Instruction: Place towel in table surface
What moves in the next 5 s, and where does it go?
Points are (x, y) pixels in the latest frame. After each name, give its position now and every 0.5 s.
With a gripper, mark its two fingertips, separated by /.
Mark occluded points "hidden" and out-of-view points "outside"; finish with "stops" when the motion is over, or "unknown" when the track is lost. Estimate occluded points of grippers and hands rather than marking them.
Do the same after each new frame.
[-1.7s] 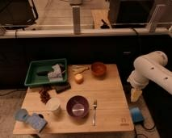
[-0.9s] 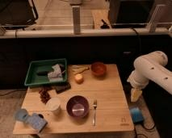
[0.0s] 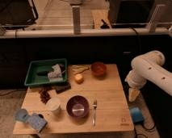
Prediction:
robot's right gripper: (129, 99)/(124, 80) (119, 97)/(114, 78) (110, 95)/(104, 76) (103, 92)/(97, 74) (98, 90)/(91, 72) (91, 87)/(84, 70) (85, 83)/(79, 67) (80, 80)/(75, 64) (78, 78)/(72, 63) (75, 76)/(69, 61) (74, 75)/(67, 60)

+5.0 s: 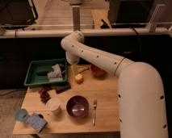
robot's right gripper: (74, 75)/(67, 60) (72, 74)/(64, 60) (70, 73)/(62, 60) (66, 71)/(56, 59) (61, 73)/(48, 62) (60, 74)/(46, 65) (59, 75)/(46, 67) (59, 77)/(46, 68) (59, 77)/(46, 69) (58, 77)/(46, 70) (55, 76)/(49, 73)

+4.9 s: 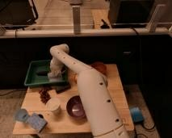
light grey towel: (55, 74) (55, 74) (55, 74) (55, 74) (55, 75) (54, 76) (56, 75) (58, 75) (60, 79) (66, 87) (73, 95)
robot's right gripper: (55, 76)/(49, 72) (55, 76)/(49, 73) (59, 77)/(46, 70) (59, 77)/(46, 69) (56, 76)/(48, 72) (54, 74)/(51, 73) (54, 73)/(53, 72) (60, 71)/(58, 70) (63, 75)/(62, 75) (67, 84)/(66, 83) (74, 90)/(73, 89)

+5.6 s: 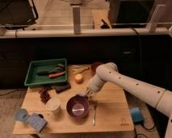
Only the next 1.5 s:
light grey towel: (83, 98) (85, 96) (85, 94) (85, 93)
robot's right gripper: (86, 95)/(85, 93) (88, 93)/(87, 91) (90, 95)/(84, 85) (90, 95)/(82, 81)

